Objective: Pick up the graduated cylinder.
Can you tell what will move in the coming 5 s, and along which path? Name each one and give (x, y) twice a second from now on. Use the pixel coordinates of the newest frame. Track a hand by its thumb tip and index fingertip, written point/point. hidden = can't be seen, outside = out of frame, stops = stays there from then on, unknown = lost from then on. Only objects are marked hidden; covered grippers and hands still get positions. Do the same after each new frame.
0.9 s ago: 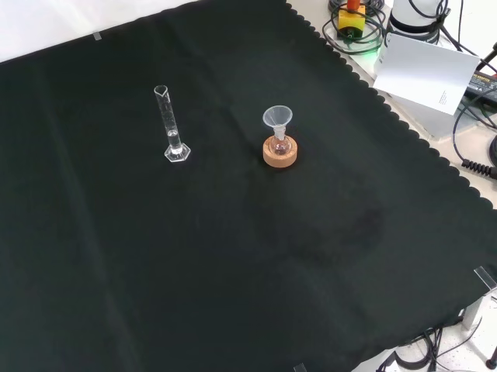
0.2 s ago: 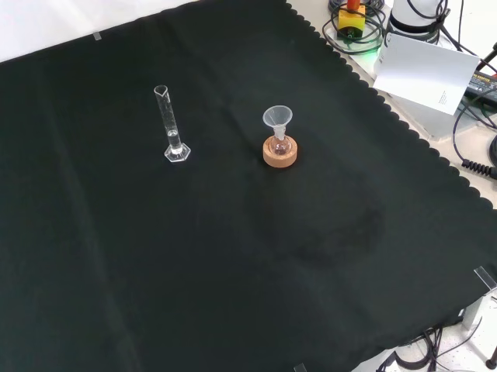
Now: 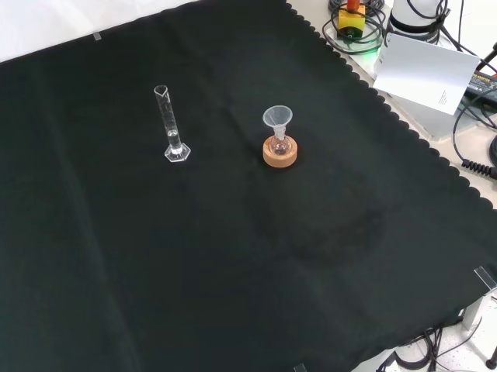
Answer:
white and black five-fingered robot hand: outside outside outside (194, 32)/(143, 22) (182, 52)/(132, 42) (178, 85)/(131, 80) (180, 102)/(132, 99) (186, 109)/(138, 109) (187, 116)/(141, 117) (186, 122)/(143, 124) (185, 127)/(146, 129)

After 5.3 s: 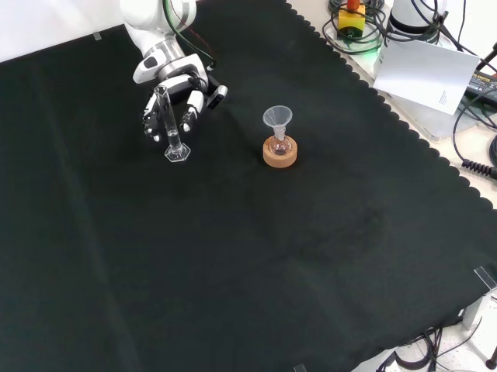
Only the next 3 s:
clear glass graduated cylinder: (171, 126) (171, 126) (171, 126) (171, 125) (172, 114) (176, 98) (184, 86)
white and black five-fingered robot hand: (185, 129)/(148, 133) (182, 130)/(149, 133) (180, 130)/(151, 133) (177, 128)/(158, 131) (177, 120)/(161, 122) (184, 104)/(166, 106) (193, 93)/(174, 95)

